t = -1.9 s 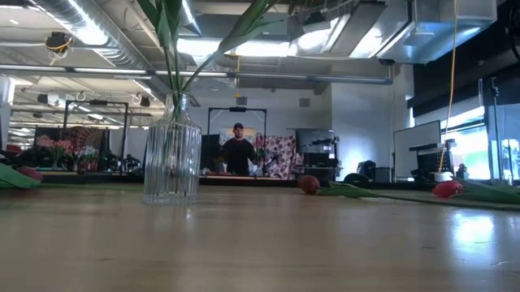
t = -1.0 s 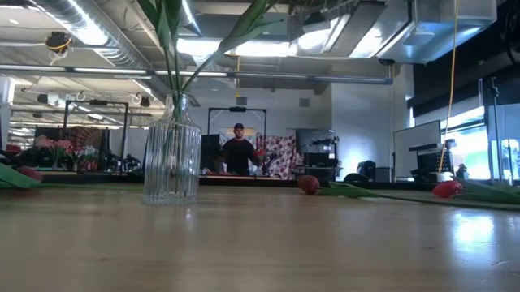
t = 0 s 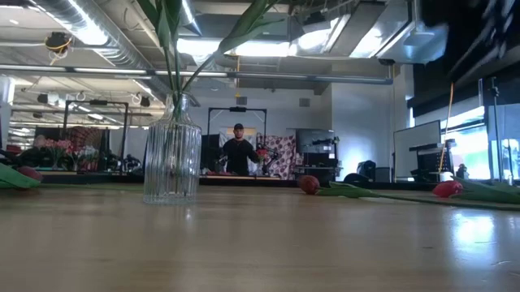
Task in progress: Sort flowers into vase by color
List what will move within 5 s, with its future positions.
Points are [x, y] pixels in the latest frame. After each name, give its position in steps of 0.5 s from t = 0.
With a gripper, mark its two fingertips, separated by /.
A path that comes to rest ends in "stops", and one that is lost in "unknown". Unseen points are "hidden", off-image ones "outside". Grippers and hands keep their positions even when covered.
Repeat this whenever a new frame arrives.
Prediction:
red tulip: [481, 191] [481, 191] [481, 191] [452, 161] [413, 57] hidden hidden hidden hidden hidden hidden
pink tulip: [362, 190] [362, 190] [362, 190] [359, 189] [352, 184] [355, 188] stops
right gripper: outside [466, 186]/[480, 181] [454, 199]/[466, 193] [426, 164]/[432, 162] [399, 62]/[405, 60] outside outside outside outside outside outside

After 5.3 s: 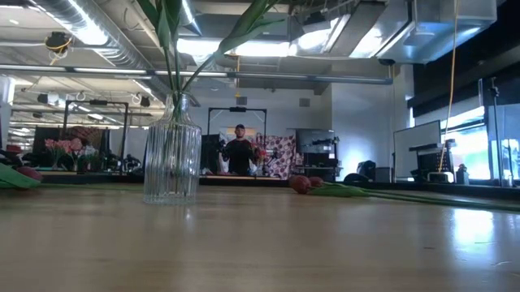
red tulip: [45, 186] [45, 186] [45, 186] [45, 186] [45, 186] [45, 186] [45, 186] [45, 186] [45, 186] [51, 167] [63, 137]
left gripper: outside outside outside outside [91, 35]/[97, 28] [55, 86]/[62, 81] [17, 128]/[25, 127] [22, 155]/[30, 155] [40, 179]/[48, 180] [66, 169]/[72, 169] [101, 136]/[105, 136]

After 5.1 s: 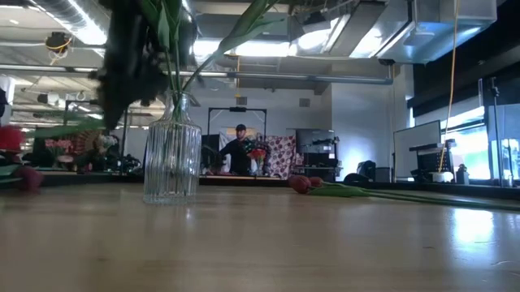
red tulip: [65, 131] [149, 47] [196, 2] hidden hidden hidden hidden hidden hidden hidden hidden
left gripper: [108, 130]/[112, 129] [176, 30]/[180, 28] outside outside outside outside outside outside outside outside outside

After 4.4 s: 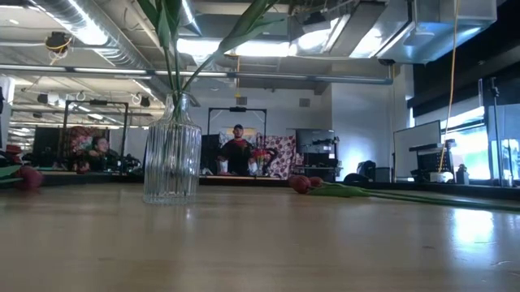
left gripper: outside outside outside outside outside outside outside outside outside [169, 45]/[182, 43] [132, 73]/[148, 73]

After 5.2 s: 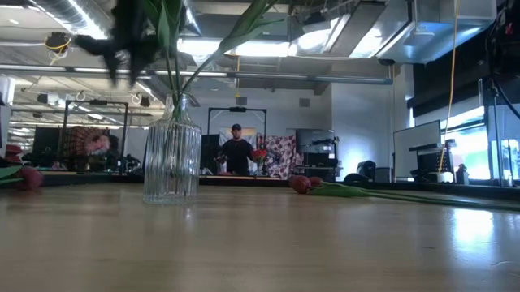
pink tulip: [17, 178] [17, 178] [17, 178] [16, 181] [21, 178] [54, 153] [80, 132] hidden hidden [94, 5] [10, 6]
left gripper: [114, 87]/[131, 88] [28, 117]/[48, 125] [13, 151]/[37, 167] [9, 168]/[29, 177] [18, 173]/[33, 176] [74, 133]/[83, 134] [119, 100]/[123, 100] outside outside outside outside

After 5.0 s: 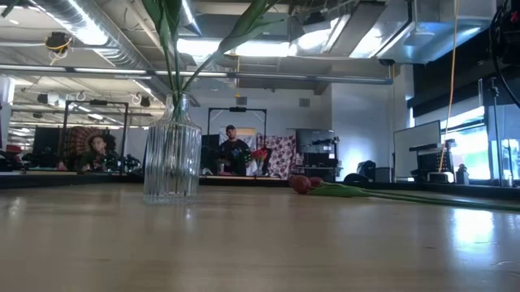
pink tulip: [10, 6] [78, 8] hidden hidden hidden hidden hidden hidden hidden hidden hidden

